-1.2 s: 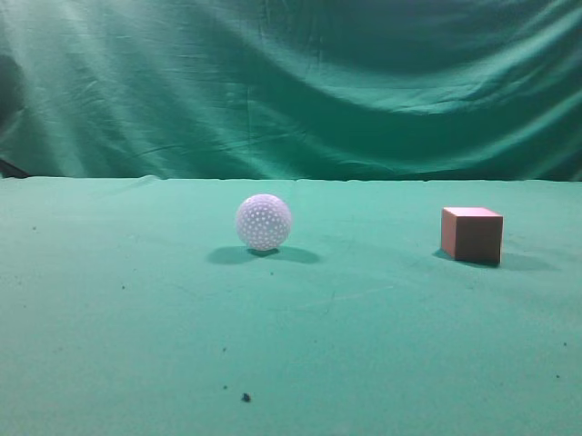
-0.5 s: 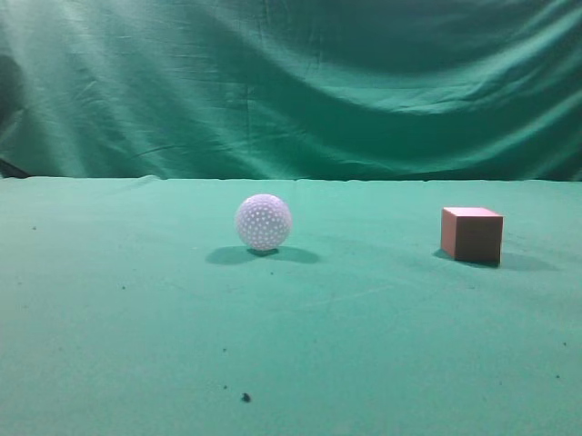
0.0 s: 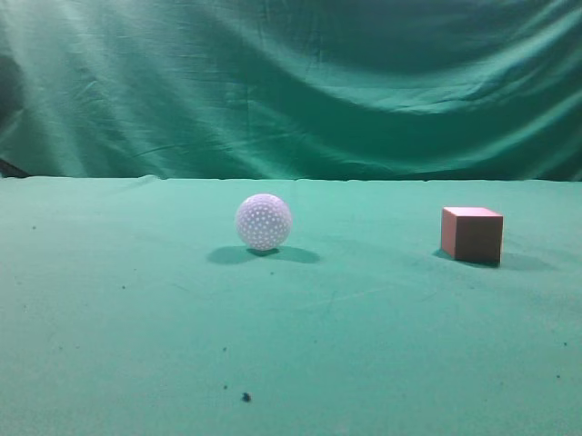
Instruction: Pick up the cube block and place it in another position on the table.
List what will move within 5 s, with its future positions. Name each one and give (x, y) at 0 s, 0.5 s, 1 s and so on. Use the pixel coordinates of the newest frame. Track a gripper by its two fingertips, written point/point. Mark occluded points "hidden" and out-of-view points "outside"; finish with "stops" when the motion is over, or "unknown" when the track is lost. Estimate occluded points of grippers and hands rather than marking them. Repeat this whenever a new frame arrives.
pink cube block: (472, 235) (472, 235) (472, 235) (472, 235) (472, 235) (474, 232) (463, 146) (455, 132) (456, 198) stops
black robot gripper: outside outside outside outside (449, 197)/(553, 195) (456, 214)/(529, 212) (450, 145)/(494, 141) (441, 129)/(481, 125) (436, 174)/(487, 172) outside outside

